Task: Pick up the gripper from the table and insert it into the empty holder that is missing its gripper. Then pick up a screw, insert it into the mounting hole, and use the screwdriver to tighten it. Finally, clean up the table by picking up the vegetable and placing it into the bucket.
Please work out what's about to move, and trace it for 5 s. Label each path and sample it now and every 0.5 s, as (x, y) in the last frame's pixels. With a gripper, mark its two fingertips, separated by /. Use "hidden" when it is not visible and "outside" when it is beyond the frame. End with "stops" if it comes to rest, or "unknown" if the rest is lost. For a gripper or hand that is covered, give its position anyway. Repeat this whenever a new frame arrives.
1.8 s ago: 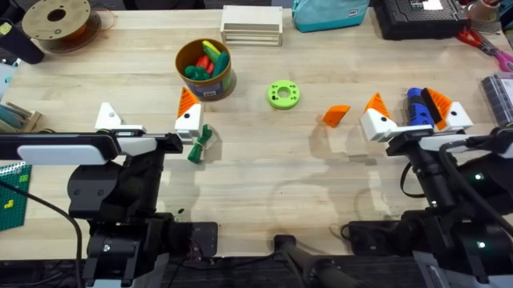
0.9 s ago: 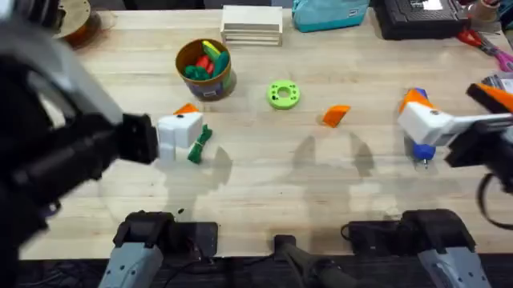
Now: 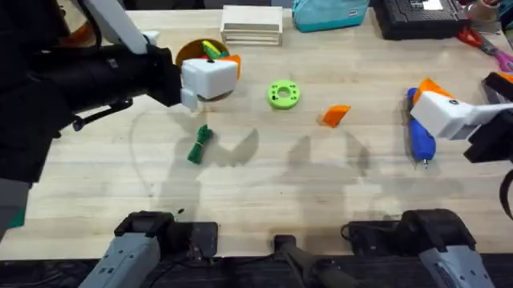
orange gripper finger: (336, 115) (336, 115) (336, 115) (336, 115) (336, 115) (336, 115) (336, 115) (336, 115) (335, 115) (322, 100) (285, 100)
left gripper: (158, 33)/(240, 55) (191, 60)/(266, 104) (212, 89)/(279, 139) (212, 106)/(275, 149) stops
right gripper: (426, 78)/(489, 74) (426, 78)/(489, 74) (426, 78)/(489, 74) (426, 78)/(489, 74) (411, 85)/(466, 78) (371, 101)/(410, 90) (332, 118)/(353, 102) (324, 121)/(340, 107) (327, 119)/(337, 109) (321, 99)/(326, 99) (288, 95)/(292, 101)

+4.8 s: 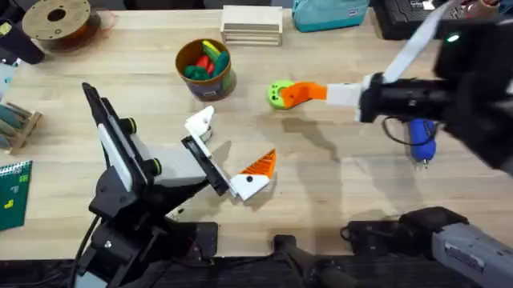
orange gripper finger: (296, 94) (265, 111) (233, 128) (229, 123) (224, 118) (212, 120) (218, 124) (232, 134) (237, 137) (242, 139) (244, 141)
left gripper: (212, 106)/(275, 149) (213, 107)/(275, 150) (213, 107)/(276, 151) (214, 108)/(276, 152) (212, 107)/(275, 150) (206, 105)/(270, 142) (219, 111)/(274, 152) (255, 126)/(284, 176) (261, 129)/(285, 181) (266, 132)/(287, 187) (269, 134)/(288, 190)
right gripper: (298, 90)/(302, 95) (268, 105)/(273, 112) (237, 120)/(243, 128) (232, 114)/(238, 123) (226, 109)/(232, 118) (210, 112)/(218, 121) (210, 115)/(219, 126) (206, 121)/(221, 142) (226, 109)/(236, 128) (246, 97)/(252, 115) (255, 100)/(259, 115)

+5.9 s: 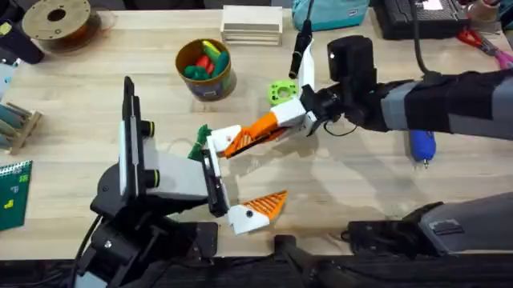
orange gripper finger: (244, 141) (232, 130) (228, 126) stops
left gripper: (269, 134)/(288, 190) (256, 123)/(281, 169) (251, 118)/(279, 159) stops
right gripper: (247, 134)/(252, 140) (233, 122)/(238, 131) (225, 117)/(232, 126) (225, 107)/(237, 122) (233, 101)/(247, 114) (246, 100)/(262, 102) (257, 98)/(274, 93) (267, 98)/(278, 94) (272, 98)/(278, 95) (273, 89)/(277, 87) (274, 75)/(278, 73)

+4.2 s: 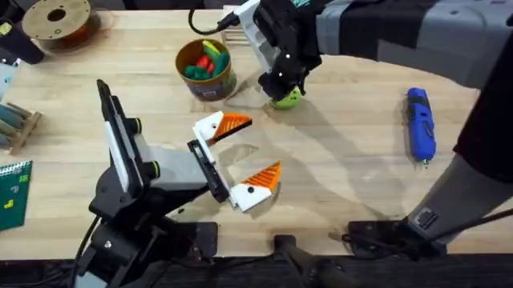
right gripper: (273, 98)/(277, 95) (274, 83)/(278, 81) (275, 69)/(279, 67) (251, 90)/(255, 89) (228, 111)/(232, 110) (215, 122)/(219, 121) stops

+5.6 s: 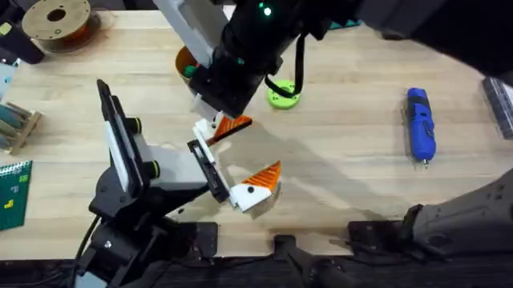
orange gripper finger: (229, 126) (229, 126) (229, 126) (230, 127) (230, 128) (230, 127) (233, 131) (241, 140) (244, 145) stops
small black screw: (214, 126) (214, 126) (214, 126) (215, 126) hidden hidden (217, 131) (223, 142) (226, 146) stops
left gripper: (252, 120)/(281, 161) (252, 120)/(281, 161) (252, 120)/(281, 161) (253, 121)/(281, 161) (253, 122)/(281, 162) (253, 121)/(281, 162) (256, 125)/(277, 156) (262, 135)/(269, 145) (265, 138)/(266, 141) stops
right gripper: (212, 122)/(216, 120) (212, 122)/(216, 120) (212, 124)/(216, 121) (212, 126)/(217, 123) (207, 130)/(222, 118) (223, 132)/(247, 107) (275, 132)/(297, 105) (312, 130)/(331, 108) (344, 107)/(374, 97) (384, 93)/(427, 95) (389, 105)/(434, 106)

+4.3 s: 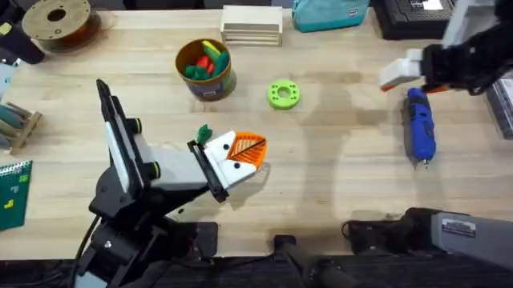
blue electric screwdriver: (421, 126) (421, 126) (421, 126) (420, 124) (433, 104) (408, 54) (324, 44) (271, 52) (246, 62) (235, 66) (234, 67)
right gripper: (382, 89)/(425, 91) (387, 100)/(431, 102) (392, 112)/(438, 112) (404, 111)/(433, 114) (424, 86)/(447, 91) (406, 28)/(430, 28) (324, 9)/(345, 6) (265, 21)/(290, 10) (230, 44)/(265, 20) (216, 54)/(254, 25) (215, 55)/(251, 27)

